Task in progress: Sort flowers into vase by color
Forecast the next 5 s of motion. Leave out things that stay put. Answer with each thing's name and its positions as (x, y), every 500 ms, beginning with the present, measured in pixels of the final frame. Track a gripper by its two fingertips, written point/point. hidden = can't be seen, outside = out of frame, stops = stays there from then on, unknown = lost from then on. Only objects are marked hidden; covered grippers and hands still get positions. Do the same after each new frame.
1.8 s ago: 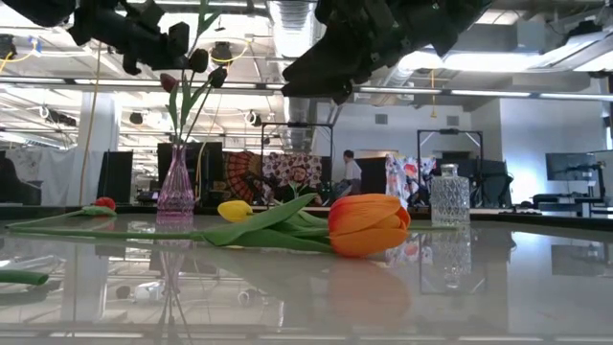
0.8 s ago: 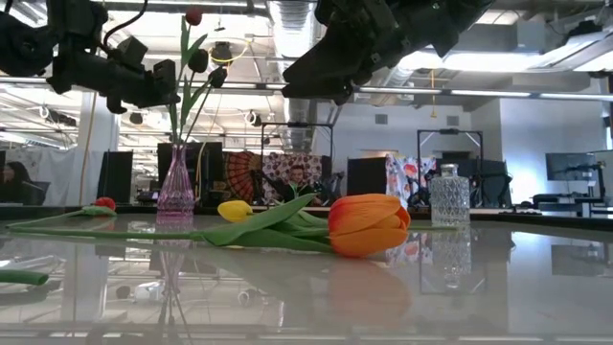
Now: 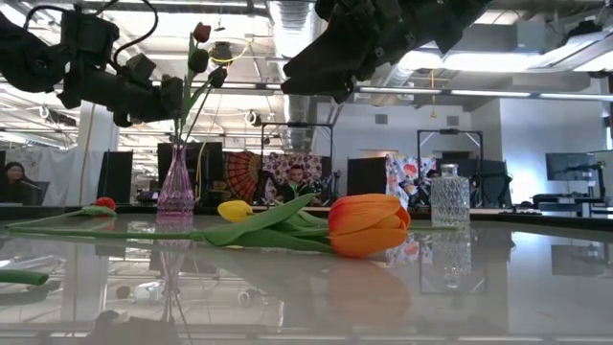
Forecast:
dark red tulip: (190, 82) (198, 100) (200, 101) (207, 107) (211, 111) stops
robot's left gripper: (184, 115)/(184, 115) (189, 131)/(189, 131) (193, 130)/(193, 130) (195, 129)/(195, 129) (189, 124)/(194, 123) (189, 110)/(194, 109) (185, 78)/(190, 76) (188, 37)/(189, 30) (201, 29)/(197, 20) (215, 44)/(209, 37) (229, 65)/(225, 59)
robot's right gripper: (284, 74)/(282, 92) (285, 74)/(283, 92) (286, 75)/(283, 93) (286, 75)/(283, 93) (286, 75)/(283, 93) (284, 78)/(283, 95) (282, 82)/(282, 97) (299, 112)/(300, 125) (310, 181)/(313, 186) (308, 207)/(315, 209) (316, 247)/(322, 246)

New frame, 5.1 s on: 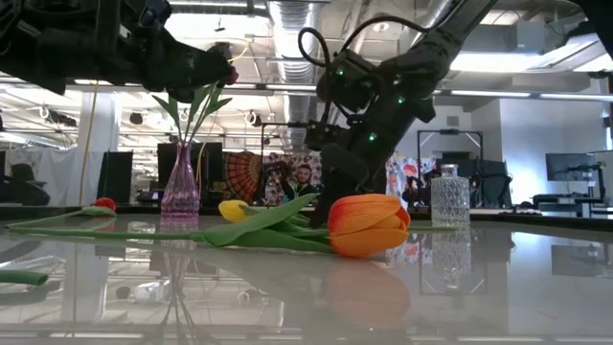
yellow tulip: (300, 218) (305, 164) (357, 95) (396, 64) (407, 69) (408, 83) (409, 103) (409, 114) stops
robot's left gripper: (232, 70)/(227, 64) (235, 82)/(231, 77) (235, 83)/(230, 78) (235, 82)/(231, 77) (236, 85)/(233, 79) (237, 89)/(236, 83) (237, 90)/(236, 83) (231, 119)/(229, 113) (150, 139)/(139, 131) outside outside
robot's right gripper: (317, 245)/(321, 244) (324, 166)/(324, 166) (364, 100)/(364, 100) (408, 62)/(408, 62) (416, 68)/(416, 68) (417, 91)/(417, 91) (432, 113)/(438, 114) (435, 89)/(437, 99) (416, 66)/(407, 85) (413, 63)/(394, 89) (453, 22)/(415, 65)

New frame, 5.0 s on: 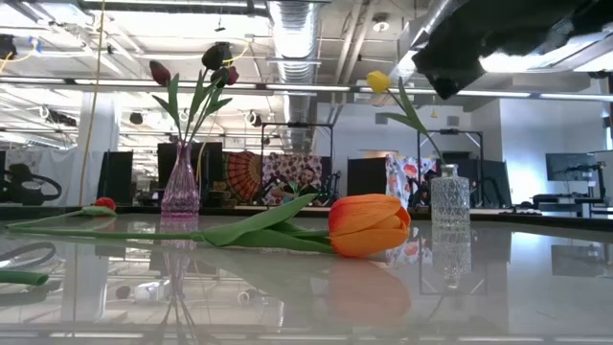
yellow tulip: (19, 277) (19, 277) (19, 277) (28, 250) (96, 99) (148, 31) (165, 26) (159, 22) (158, 29) (280, 17) (358, 24)
robot's left gripper: outside outside outside outside (200, 50)/(200, 49) (279, 50)/(279, 50) (289, 49)/(289, 49) (290, 41)/(290, 41) (293, 36)/(293, 36) (307, 13)/outside (284, 15)/outside
robot's right gripper: (447, 29)/(412, 70) outside/(466, 37) outside/(476, 49) outside/(519, 40) outside/(530, 26) (390, 13)/outside (341, 58)/(331, 31) (333, 61)/(326, 41) (330, 53)/(328, 47) (379, 85)/(377, 85) (429, 34)/(428, 34)

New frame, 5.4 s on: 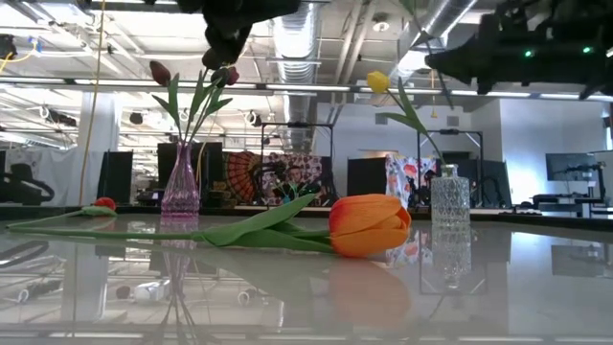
yellow tulip: (420, 29) (425, 44) (430, 60) (435, 76) (428, 97) (417, 111) (413, 114) stops
robot's left gripper: (299, 2)/outside outside outside outside (281, 2)/outside (279, 10)/outside (278, 9)/outside (277, 14)/outside (146, 154)/(109, 142) (181, 190)/(161, 190) (176, 255)/(159, 258)
robot's right gripper: (423, 61)/(423, 61) (428, 102)/(428, 102) (432, 120)/(433, 120) (438, 114)/(439, 115) (431, 130)/(432, 130) (426, 141)/(429, 142) (422, 119)/(432, 122) (415, 87)/(425, 92) (377, 30)/(374, 40) outside/(429, 8) outside

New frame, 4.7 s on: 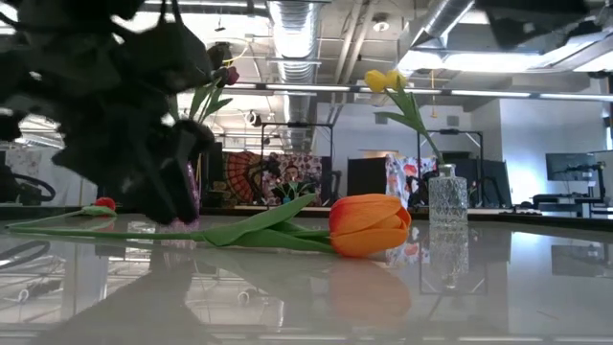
orange tulip: (285, 230) (288, 229) (297, 95) (222, 15) (227, 11) (257, 12) (273, 13) (276, 14) hidden (452, 35) (468, 42)
robot's left gripper: (190, 220)/(172, 222) (166, 257)/(164, 257) (245, 143)/(245, 143) outside outside outside outside outside outside (290, 25)/(289, 5) (292, 30)/(291, 11)
robot's right gripper: outside/(470, 7) outside outside outside outside outside outside outside outside (447, 50)/(447, 51) (460, 69)/(460, 69)

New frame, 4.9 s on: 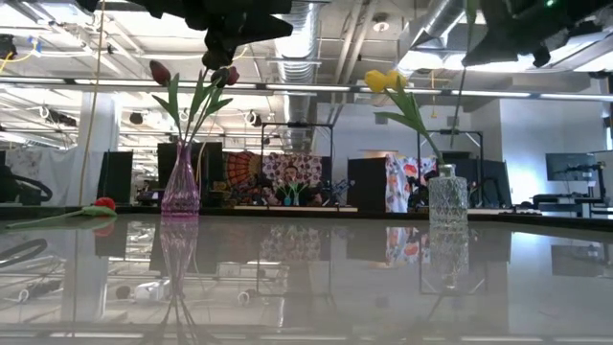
orange tulip: (469, 40) (462, 50) (458, 63) (461, 84) (466, 90) stops
red tulip: (80, 213) (80, 213) (80, 213) (80, 213) (80, 213) (80, 213) (80, 213) (80, 213) (82, 213) (101, 214) (178, 171)
robot's left gripper: (292, 29)/(291, 10) (291, 31)/(290, 13) (290, 34)/(289, 16) (291, 33)/(290, 15) (289, 36)/(288, 18) (265, 83)/(261, 68) (147, 184)/(155, 182) (84, 200)/(100, 207) (71, 220)/(90, 226) (81, 221)/(82, 222) (110, 184)/(111, 184)
robot's right gripper: (462, 63)/(462, 63) (455, 78)/(455, 78) (452, 98)/(452, 98) (453, 106)/(456, 107) (454, 99)/(468, 107) (496, 77)/(503, 99) (500, 48)/(495, 83) (533, 91)/(515, 120) (546, 109)/(522, 134) (556, 106)/(528, 132) (556, 101)/(529, 129)

